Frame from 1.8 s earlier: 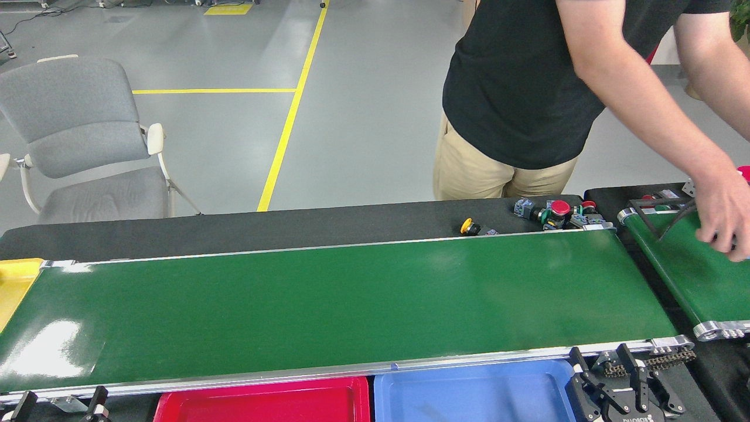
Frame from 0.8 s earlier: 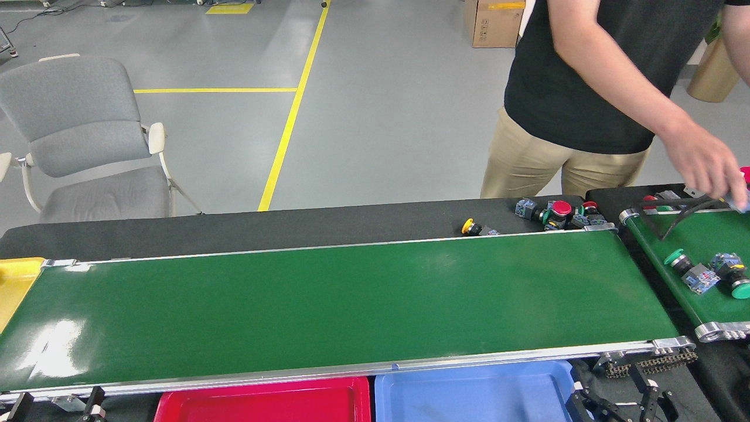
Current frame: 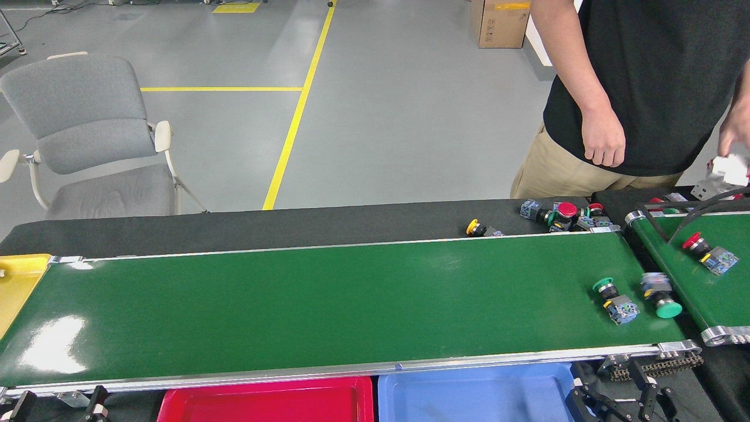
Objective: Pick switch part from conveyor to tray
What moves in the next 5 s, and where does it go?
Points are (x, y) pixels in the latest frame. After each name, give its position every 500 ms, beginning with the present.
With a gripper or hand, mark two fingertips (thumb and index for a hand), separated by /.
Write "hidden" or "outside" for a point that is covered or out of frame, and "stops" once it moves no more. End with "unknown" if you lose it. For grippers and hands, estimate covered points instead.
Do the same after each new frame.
green push-button switch: (616, 301) (590, 304) (567, 306) (545, 306) (520, 308) (392, 373) (276, 415) (250, 420) stops
green push-button switch: (661, 294) (623, 296) (590, 292) (563, 282) (534, 276) (511, 276) (484, 277) (455, 277) (432, 279) (409, 280) (382, 280)
red push-button switch: (710, 253) (682, 264) (644, 281) (608, 295) (582, 297) (558, 299) (531, 300) (502, 300) (478, 302) (436, 322) (396, 343)
red push-button switch: hidden hidden (722, 266) (686, 277) (637, 290) (606, 296) (579, 296) (550, 296) (526, 298) (503, 299) (476, 300)
white circuit breaker: (722, 178) (719, 184) (722, 190) (738, 242) (733, 281) (701, 288) (648, 288) (592, 293) (560, 298) (537, 299) (510, 300)
red push-button switch: hidden hidden hidden hidden hidden hidden (736, 280) (710, 283) (661, 306) (626, 317) (599, 317)
green push-button switch: hidden hidden hidden hidden hidden hidden hidden (738, 270) (724, 276) (681, 291) (632, 303)
white and red circuit breaker: hidden hidden hidden (728, 193) (728, 193) (729, 195) hidden hidden hidden hidden (739, 281)
green push-button switch: (538, 212) (539, 213) (543, 214) (547, 215) (548, 215) (551, 216) (549, 215) (545, 215) (572, 188) hidden hidden
red push-button switch: (598, 216) (599, 216) (604, 218) (608, 219) (609, 219) (612, 221) (610, 220) (606, 218) (638, 183) hidden hidden
hand on the left: (622, 152)/(618, 164) (618, 158)/(614, 170) (622, 167)/(617, 180) (621, 174)/(615, 187) (597, 175)/(589, 188) (592, 184)/(584, 197) (581, 185)/(573, 197) (563, 188)/(551, 202) (583, 177)/(567, 189) (663, 171)/(657, 179) (702, 178)/(705, 187)
hand on the right: (723, 155)/(745, 166) (698, 169)/(713, 184) (684, 176)/(696, 193) outside outside (716, 185)/(743, 195) outside (634, 177)/(642, 197) (637, 163)/(657, 189) outside outside
robot's left gripper: (41, 396)/(105, 394) (43, 396)/(106, 394) (50, 385)/(112, 384) (53, 378)/(115, 378) (54, 379)/(116, 378) (60, 379)/(120, 381) (54, 375)/(115, 376) (49, 378)/(111, 378) (55, 375)/(117, 375) (62, 371)/(122, 373) (137, 340)/(190, 351)
robot's right gripper: (632, 363)/(577, 365) (633, 332)/(580, 335) (603, 323)/(555, 327) (573, 304)/(528, 312) (524, 299)/(522, 300) (405, 350)/(386, 377) (378, 352)/(344, 396) (561, 362)/(510, 365) (529, 315)/(479, 322) (454, 301)/(448, 303) (378, 370)/(346, 419)

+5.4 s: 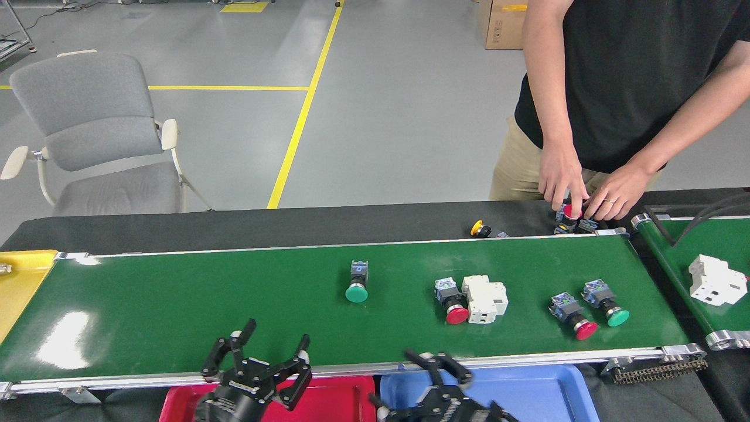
green push-button switch: (357, 281) (311, 285) (289, 287) (285, 291) (312, 360) (328, 417) stops
red push-button switch: (451, 300) (405, 299) (383, 302) (363, 303) (347, 304) (327, 305) (297, 308) (268, 309) (243, 308) (216, 309) (220, 351)
white circuit breaker: (484, 299) (438, 296) (416, 299) (396, 301) (381, 303) (361, 304) (332, 306) (303, 306) (281, 303) (253, 295) (247, 300)
red push-button switch: (573, 315) (524, 308) (501, 311) (487, 312) (433, 349) (367, 394) (347, 406) stops
green push-button switch: (605, 302) (555, 293) (534, 296) (510, 290) (493, 289) (476, 292) (447, 292) (418, 292) (394, 293) (368, 294) (341, 297)
white and red circuit breaker: (717, 280) (634, 272) (599, 277) (582, 283) (571, 290) (553, 295) (524, 295) (494, 294) (468, 293) (476, 332) (562, 405)
green push-button switch: hidden (715, 253) (689, 260) (657, 282) (638, 305) (621, 311) (592, 311) (562, 310) (537, 313) (510, 313) (486, 315)
red push-button switch: hidden hidden (744, 248) (729, 263) (713, 274) (667, 290) (617, 299) (588, 298) (564, 300) (538, 301) (514, 304)
red push-button switch: (568, 219) (555, 183) hidden (735, 243) (726, 254) (713, 265) (670, 280) (622, 291) (594, 297) (567, 299) (543, 301)
green push-button switch: (588, 223) (577, 172) hidden hidden hidden hidden (723, 250) (711, 253) (688, 259) (617, 278) (592, 281)
yellow push-button switch: (489, 231) (465, 227) (470, 227) (483, 226) hidden hidden hidden hidden (743, 257) (716, 261) (692, 264)
red push-button switch: (564, 219) (558, 218) (562, 219) (564, 220) hidden hidden hidden hidden hidden hidden (744, 271)
hand on the left: (585, 199)/(575, 217) (598, 168)/(586, 180) (709, 181)/(702, 191) (542, 190)/(529, 200) (638, 191)/(628, 201) (696, 168)/(692, 178) (600, 174)/(594, 184) (555, 184)/(547, 195) (559, 188)/(547, 200) stops
hand on the right: (589, 202)/(586, 217) (577, 159)/(585, 175) outside (616, 187)/(631, 196) outside (710, 169)/(720, 176) (698, 170)/(708, 176) (685, 176)/(693, 181) (680, 185)/(684, 191) (671, 185)/(679, 191) (671, 185)/(679, 191)
robot's left gripper: (262, 326)/(310, 343) (279, 308)/(326, 320) (276, 290)/(318, 298) (292, 285)/(292, 285) (280, 397)/outside (159, 371)/(212, 378) (164, 377)/(218, 383) (223, 322)/(271, 334) (227, 316)/(272, 325) (226, 317)/(230, 317) (220, 358)/(227, 361)
robot's right gripper: (410, 356)/(376, 397) (544, 364)/(495, 373) (554, 319)/(503, 326) (489, 307)/(482, 309) (453, 324)/(447, 327) (373, 374)/(336, 420) (547, 369)/(496, 380) (518, 307)/(468, 315) (467, 290)/(458, 292) (473, 321)/(471, 322) (592, 385)/(541, 406)

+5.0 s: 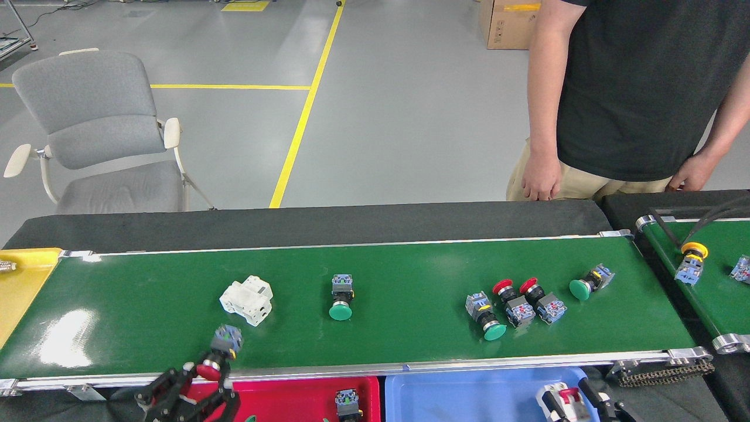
red push-button switch: (220, 352) (263, 401) (265, 402) (264, 401) (261, 402) (244, 408) (235, 411) (249, 406) (262, 402) stops
white circuit breaker: (247, 300) (238, 294) (215, 293) (189, 292) (163, 291) (113, 300) (79, 298) (198, 327) (402, 395) (461, 407) (469, 403)
green push-button switch: (341, 297) (331, 295) (307, 294) (280, 293) (252, 294) (201, 305) (163, 312) (155, 303) (147, 295) (127, 293) (100, 293)
white and red circuit breaker: (564, 406) (591, 415) (589, 413) (585, 412) (582, 411) (567, 405) (561, 402) (574, 407) (584, 412) stops
green push-button switch: (485, 315) (473, 320) (447, 320) (418, 319) (358, 361) (287, 415) (275, 416) (287, 413) (298, 410) stops
red push-button switch: (513, 304) (503, 309) (476, 304) (446, 294) (417, 294) (370, 296) (333, 298) (322, 297) (311, 295) (288, 294) (261, 295)
red push-button switch: (543, 301) (534, 308) (509, 308) (480, 307) (450, 306) (403, 305) (365, 305) (354, 306) (341, 306) (318, 305) (291, 305)
green push-button switch: (592, 281) (586, 290) (562, 291) (534, 290) (505, 288) (456, 285) (420, 284) (411, 287) (400, 288) (377, 289) (351, 289)
yellow push-button switch: (691, 264) (687, 307) (660, 312) (630, 311) (600, 309) (550, 300) (511, 296) (502, 303) (493, 308) (497, 299) (485, 309)
red push-button switch: (744, 271) (741, 288) (708, 304) (666, 322) (635, 320) (582, 309) (544, 304) (536, 305) (526, 298) (501, 288) (475, 289)
hand on the left: (559, 189)/(547, 199) (580, 197)/(569, 207) (583, 197)/(571, 207) (579, 196)/(568, 207) (575, 195)/(564, 205) (547, 188)/(536, 199) (532, 185)/(521, 195) (553, 189)/(542, 200) (575, 195)/(563, 205) (581, 197)/(569, 207) (582, 196)/(570, 207)
hand on the right: (671, 185)/(679, 191) (696, 197)/(708, 202) (700, 198)/(711, 204) (695, 197)/(707, 202) (690, 196)/(701, 200) (657, 184)/(668, 189) (640, 177)/(652, 182) (664, 186)/(676, 191) (689, 196)/(700, 201) (696, 198)/(708, 202) (697, 197)/(708, 203)
robot's left gripper: (221, 360)/(227, 363) (242, 393)/outside (124, 378)/(180, 377) (171, 317)/(222, 322) (161, 300)/(209, 301) (107, 309)/(150, 302) (69, 319)/(84, 314) (180, 269)/(187, 269) (407, 412)/outside (426, 410)/outside (273, 353)/(324, 371)
robot's right gripper: (592, 385)/(542, 405) (573, 366)/(522, 377) (483, 326)/(435, 343) (419, 313)/(417, 314) (366, 350)/(325, 390) (418, 326)/(372, 355) (519, 333)/(467, 341) (538, 331)/(486, 333) (516, 315)/(497, 316) (503, 306)/(502, 306) (529, 315)/(528, 315)

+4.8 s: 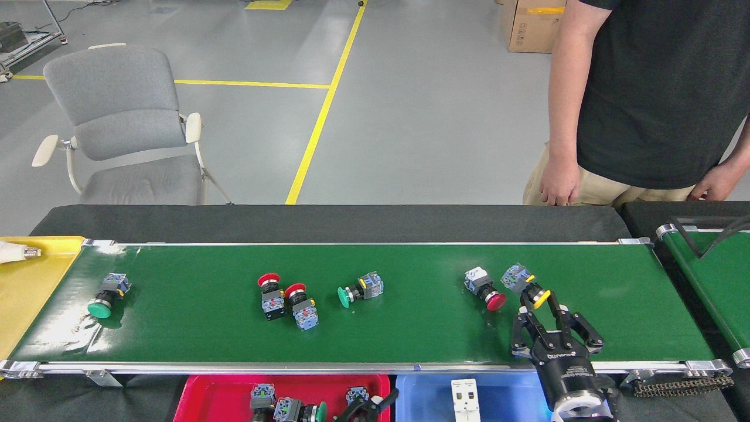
red push-button switch: (262, 402) (267, 401) (267, 400) (248, 408) (236, 411) (243, 410) (250, 407) (247, 407) (232, 412) (223, 415) (216, 417)
white circuit breaker: (465, 401) (473, 404) (483, 397) (464, 393) (453, 390) (460, 393) (468, 395) (465, 395) (450, 391) (442, 389) (434, 385)
red push-button switch: (357, 403) (363, 404) (363, 404) (345, 405) (335, 407) (342, 406) (349, 406) (347, 407) (333, 408) (325, 409) (317, 409)
green push-button switch: (109, 295) (90, 291) (73, 287) hidden hidden (2, 323) (8, 316) (5, 318) hidden hidden hidden
white and red circuit breaker: (585, 413) (592, 414) (591, 415) (572, 408) (556, 403) (563, 406) (570, 408) (567, 408) (553, 401) (544, 396) (535, 392)
green push-button switch: (299, 410) (303, 410) (301, 413) (284, 417) (273, 420) (281, 418) (288, 418) (286, 418) (271, 421) hidden hidden
red push-button switch: (271, 295) (250, 294) (227, 293) (174, 305) (132, 315) (158, 326) (271, 415) (286, 415) (271, 417) (265, 418) (257, 419)
red push-button switch: (301, 306) (279, 305) (256, 304) (205, 314) (175, 307) (168, 307) (153, 304) (121, 308) (70, 326) (25, 337) hidden
green push-button switch: (361, 290) (339, 288) (317, 289) (265, 296) (224, 301) (207, 299) (192, 296) (161, 299) (111, 314) (71, 324) (37, 315)
yellow push-button switch: (525, 286) (439, 336) (322, 389) (302, 397) (291, 401) (297, 400) (306, 397) (302, 397) (288, 403) (280, 405) (274, 407)
red push-button switch: (484, 288) (465, 290) (441, 289) (391, 289) (351, 291) (332, 292) (316, 292) (285, 294) (240, 303) (203, 310) (162, 319)
hand on the left: (578, 195)/(566, 205) (586, 197)/(574, 209) (586, 199)/(575, 209) (556, 190)/(544, 201) (538, 185)/(527, 196) (547, 188)/(536, 198) (561, 191)/(549, 201) (557, 189)/(545, 199) (532, 184)/(521, 195) (520, 182)/(509, 192) (505, 180)/(495, 190)
hand on the right: (691, 196)/(703, 200) (702, 199)/(714, 205) (703, 201)/(715, 206) (666, 185)/(678, 190) (645, 178)/(656, 183) (657, 182)/(668, 187) (674, 188)/(685, 193) (669, 185)/(680, 191) (640, 175)/(650, 180) (625, 171)/(636, 176) (609, 167)/(619, 171)
robot's left gripper: (400, 399)/outside (144, 367)/(201, 370) (148, 337)/(200, 342) (138, 332)/(188, 334) (122, 320)/(158, 318) (164, 329)/(168, 330) (233, 411)/outside (59, 416)/(119, 408) (19, 377)/(80, 365) (11, 359)/(68, 344) outside/(27, 338)
robot's right gripper: (540, 296)/(538, 296) (454, 339)/(453, 340) (377, 347)/(341, 393) (532, 322)/(481, 332) (589, 327)/(535, 331) (598, 327)/(542, 330) (611, 324)/(555, 326) (599, 329)/(544, 335) (584, 337)/(531, 348) (572, 339)/(522, 354) (565, 336)/(516, 352)

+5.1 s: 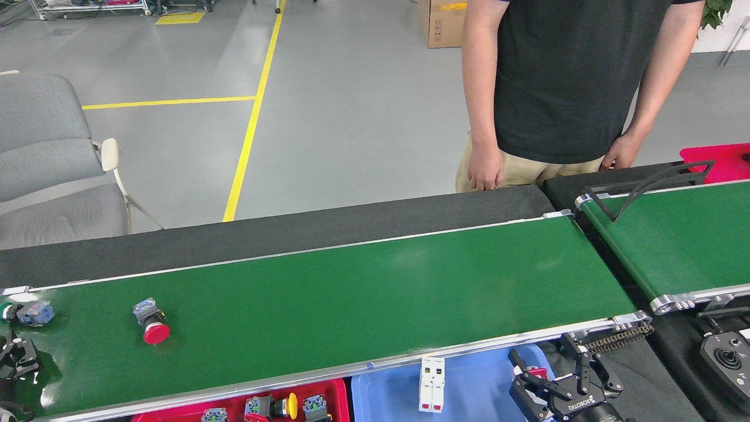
red push-button switch: (214, 417) (221, 415) (220, 413) (220, 408) (217, 409) (202, 415) (195, 417) (204, 414) (218, 409) stops
white circuit breaker: (432, 384) (440, 387) (458, 392) (463, 394) (459, 393) (443, 389) (437, 386) (445, 389) (460, 393) stops
red push-button switch: (315, 409) (323, 408) (340, 407) (343, 407) (339, 407) (326, 409) (319, 409) (327, 408) (340, 407) stops
white and red circuit breaker: (533, 390) (542, 394) (558, 401) (562, 403) (557, 401) (547, 397) (539, 393) (547, 395) (561, 401) stops
red push-button switch: (255, 420) (263, 418) (279, 416) (282, 416) (279, 416) (266, 419) (260, 420) (267, 419) (282, 417) stops
red push-button switch: hidden (56, 329) (249, 400) (247, 407) (249, 410) (235, 414) (229, 416) (237, 413) (247, 408) stops
green push-button switch: (28, 313) (66, 301) (75, 286) (54, 283) (26, 287) hidden hidden hidden (6, 300) (10, 294) (12, 293)
yellow push-button switch: (272, 408) (280, 404) (297, 400) (301, 399) (297, 400) (283, 405) (276, 406) (284, 403) (297, 399) (302, 397) (304, 397)
red push-button switch: (151, 321) (137, 317) (137, 306) (113, 305) (81, 309) (26, 326) (4, 328) (91, 352) (237, 396) (289, 417) (287, 418)
hand on the left: (502, 179)/(491, 190) (514, 181)/(504, 191) (542, 187)/(531, 197) (550, 189)/(539, 199) (545, 187)/(533, 198) (521, 183)/(511, 193) (509, 180)/(498, 191) (521, 183)/(510, 193) (543, 184)/(532, 195) (514, 175)/(506, 186) (476, 168)/(470, 179)
hand on the right: (605, 165)/(615, 170) (619, 169)/(629, 174) (652, 181)/(663, 185) (660, 184)/(672, 189) (654, 181)/(666, 186) (628, 172)/(638, 177) (612, 167)/(623, 172) (627, 173)/(638, 177) (651, 182)/(663, 187) (633, 182)/(643, 190) (608, 181)/(616, 191)
robot's left gripper: outside/(15, 337) (69, 333)/(84, 331) (236, 403)/outside (54, 399)/(117, 395) (22, 369)/(84, 361) outside/(45, 332) outside/(14, 327) (69, 300)/(78, 298) (207, 399)/outside (36, 412)/(102, 405) (45, 413)/(110, 410)
robot's right gripper: (563, 336)/(515, 353) (563, 336)/(514, 353) (590, 335)/(539, 348) (593, 341)/(542, 352) (592, 342)/(541, 353) (587, 340)/(536, 353) (574, 330)/(525, 345) (580, 330)/(531, 345) (599, 353)/(546, 365) (609, 355)/(555, 364) (602, 339)/(549, 350)

